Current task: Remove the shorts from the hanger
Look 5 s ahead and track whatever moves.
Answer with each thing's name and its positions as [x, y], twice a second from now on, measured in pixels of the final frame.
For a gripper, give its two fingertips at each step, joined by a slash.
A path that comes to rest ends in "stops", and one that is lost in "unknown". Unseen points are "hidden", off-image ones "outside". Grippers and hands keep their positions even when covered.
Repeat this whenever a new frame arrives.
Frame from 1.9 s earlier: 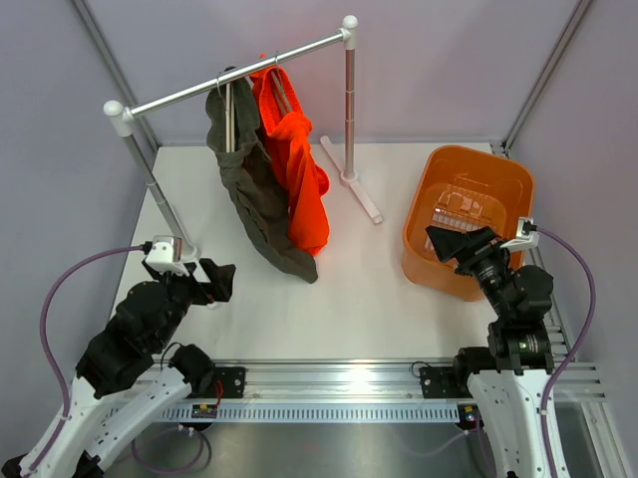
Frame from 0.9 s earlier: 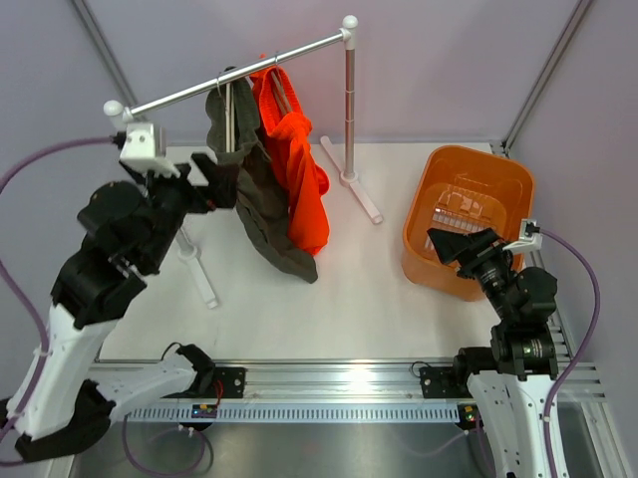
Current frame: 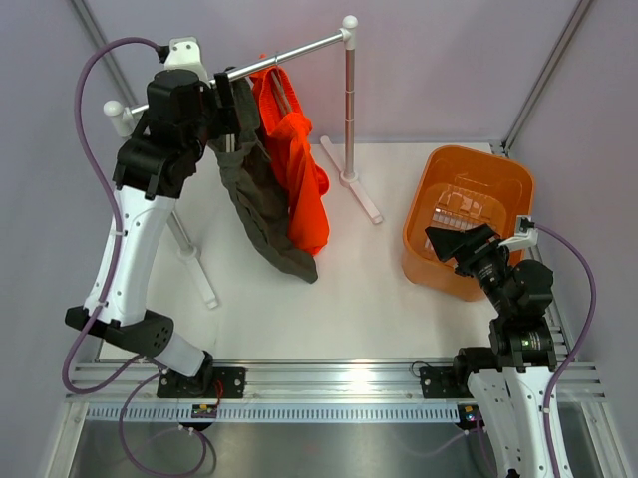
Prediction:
olive green shorts: [257, 187] [257, 187] [257, 187] [257, 190] [252, 190] [247, 219] [256, 271] [286, 295] [291, 294] [289, 296] [280, 298]
cream hanger: [229, 117] [229, 117] [229, 117] [233, 117] [232, 119] [235, 164] [261, 228] [302, 271] [309, 273] [304, 271] [297, 267]
robot's left gripper: [194, 114]/[230, 109] [214, 113]/[242, 111] [221, 115]/[243, 113] [232, 114]/[232, 114] [228, 116]/[229, 116] [229, 145]/[229, 145] [255, 221]/[255, 221] [306, 272]/[306, 272] [314, 270]/[314, 270] [308, 269]/[309, 269] [295, 275]/[295, 275]
robot's right gripper: [429, 228]/[447, 238] [428, 228]/[446, 239] [427, 229]/[445, 240] [427, 230]/[444, 241] [426, 230]/[444, 241] [425, 230]/[443, 241] [420, 230]/[441, 235] [390, 240]/[411, 237] [358, 250]/[386, 247] [356, 243]/[372, 241] [352, 223]/[353, 223]

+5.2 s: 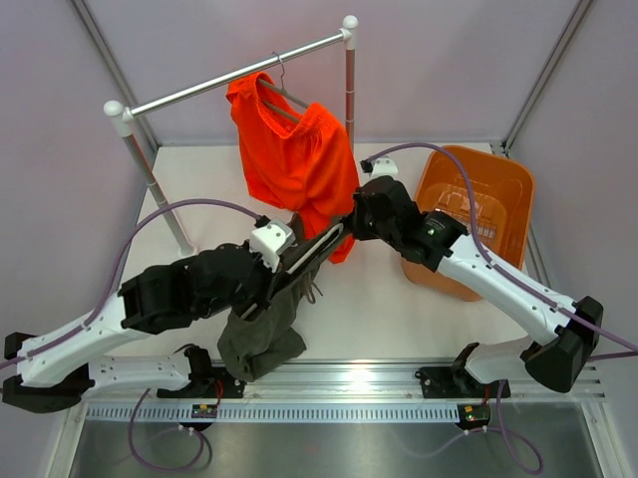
olive green shorts: [276, 299] [291, 293] [357, 255] [432, 212] [478, 187] [460, 200] [444, 218] stops
cream hanger: [294, 266] [307, 253] [284, 214] [256, 175] [258, 206] [253, 219] [250, 218] [237, 200] [228, 165] [219, 136] [212, 129]
robot's left gripper: [289, 276]/[289, 276] [289, 271]/[289, 271] [293, 184]/[293, 184] [252, 180]/[252, 180] [254, 210]/[254, 210] [250, 223]/[251, 223] [248, 220]/[248, 220] [228, 200]/[229, 200] [228, 151]/[228, 151] [215, 124]/[215, 124] [211, 122]/[211, 122]
robot's right gripper: [352, 220]/[353, 220] [358, 221]/[359, 221] [351, 224]/[351, 224] [460, 129]/[461, 129] [573, 18]/[574, 19] [541, 60]/[542, 61] [452, 167]/[487, 184] [461, 162]/[498, 182] [446, 175]/[482, 189] [439, 180]/[475, 192] [431, 186]/[465, 197]

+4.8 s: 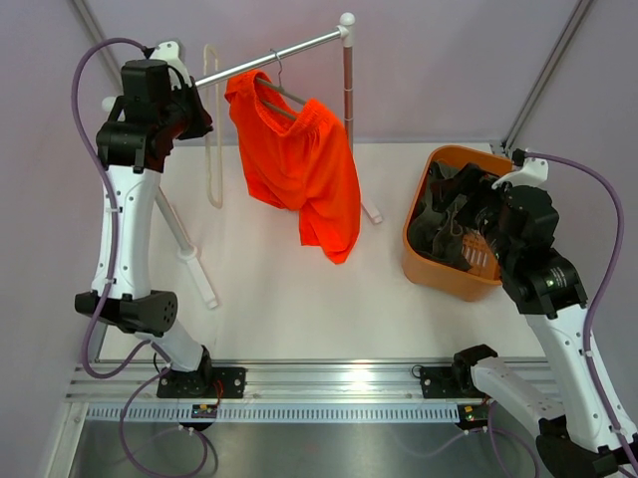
cream hanger: [212, 125] [212, 132] [213, 154] [209, 159] [209, 166] [211, 167] [207, 126] [208, 113] [221, 162] [256, 211] [267, 219]
robot's left gripper: [209, 119]/[209, 119] [208, 124]/[208, 124] [209, 146]/[209, 146] [205, 148]/[205, 148] [205, 161]/[206, 161] [206, 161]/[207, 161] [195, 116]/[196, 116] [206, 106]/[206, 106] [201, 121]/[204, 120] [202, 129]/[203, 129] [244, 196]/[255, 195]
robot's right gripper: [434, 183]/[469, 194] [430, 187]/[465, 198] [429, 191]/[464, 201] [427, 194]/[462, 204] [427, 196]/[461, 206] [426, 198]/[460, 208] [423, 197]/[457, 207] stops

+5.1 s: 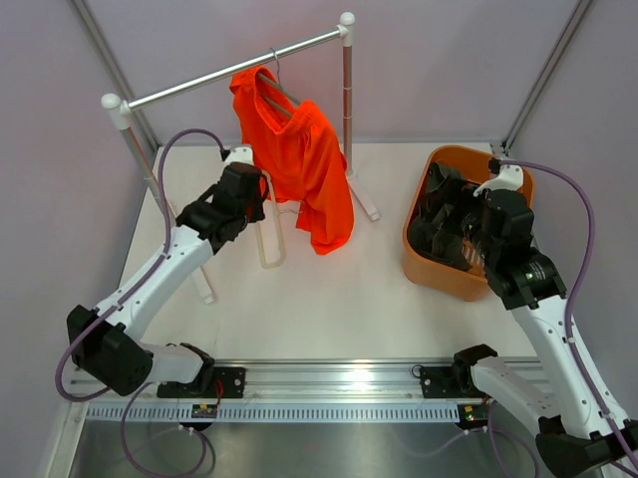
cream hanger: [268, 220] [268, 220] [268, 220] [268, 220] [267, 221] [268, 220] [269, 219] [270, 221] [262, 235] [255, 236] [251, 233]
robot's left gripper: [244, 206]/[255, 205] [257, 215]/[274, 213] [269, 208]/[283, 207] [266, 227]/[279, 227] [270, 228]/[279, 228] [275, 228]/[283, 227] [275, 232]/[286, 230] [283, 231]/[283, 231] [272, 245]/[272, 245] [266, 248]/[266, 248] [261, 245]/[262, 245]
robot's right gripper: [422, 197]/[456, 206] [424, 198]/[458, 207] [428, 202]/[463, 210] [428, 210]/[463, 217] [429, 211]/[464, 218] [432, 212]/[468, 220] [433, 212]/[468, 220] [433, 215]/[468, 223] stops

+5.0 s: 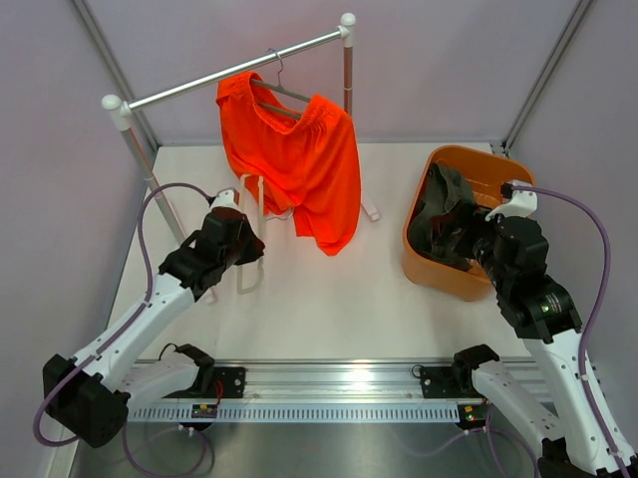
cream hanger: [251, 233] [249, 243] [246, 253] [247, 229] [240, 185] [214, 152] [203, 132] [200, 121] [195, 115] [194, 119] [199, 131]
robot's left gripper: [261, 245]/[262, 245] [261, 251]/[261, 251] [253, 272]/[254, 272] [256, 257]/[256, 257] [251, 201]/[252, 200] [232, 171]/[232, 170] [224, 144]/[224, 144] [217, 137]/[217, 137] [210, 130]/[210, 130] [208, 136]/[211, 133] [205, 146]/[212, 139]
robot's right gripper: [434, 218]/[469, 226] [433, 218]/[469, 226] [430, 218]/[466, 226] [429, 217]/[465, 225] [431, 215]/[467, 224] [430, 218]/[467, 226] [430, 218]/[466, 226] [430, 218]/[466, 226] [430, 218]/[466, 226] [428, 218]/[465, 226] [416, 194]/[452, 199]

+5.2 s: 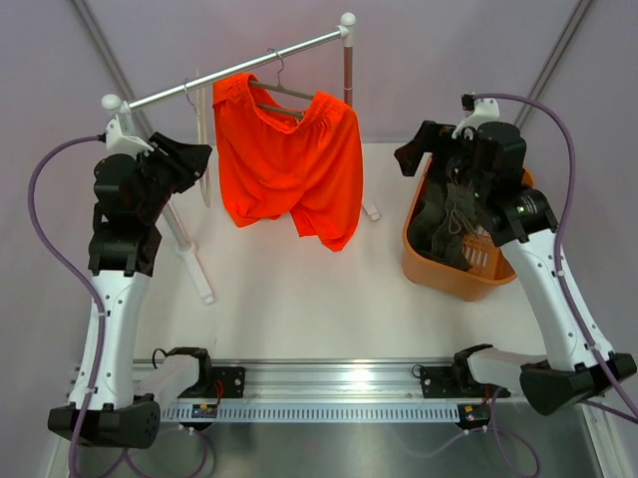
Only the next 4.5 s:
orange shorts: [290, 160] [290, 160] [287, 160] [284, 161] [287, 162] [290, 162] [292, 162] [289, 164] [287, 183] [289, 222]
grey hanger: [280, 97] [280, 97] [276, 95] [272, 94] [275, 94] [277, 93] [279, 93] [281, 96] [286, 123] [304, 166]
robot's left gripper: [199, 154]/[208, 147] [186, 166]/[201, 160] [197, 140]/[215, 139] [260, 110]/[282, 107] [274, 96]/[296, 92] [271, 91]/[287, 88] [280, 90]/[280, 90] [281, 92]/[281, 92] [289, 121]/[289, 121] [300, 166]/[300, 166]
robot's right gripper: [397, 153]/[433, 154] [358, 105]/[391, 99] [341, 98]/[373, 92] [329, 149]/[360, 141] [331, 141]/[363, 132] [335, 160]/[365, 152] [334, 162]/[365, 154] [336, 159]/[367, 151] [341, 159]/[373, 151] [337, 170]/[369, 161]

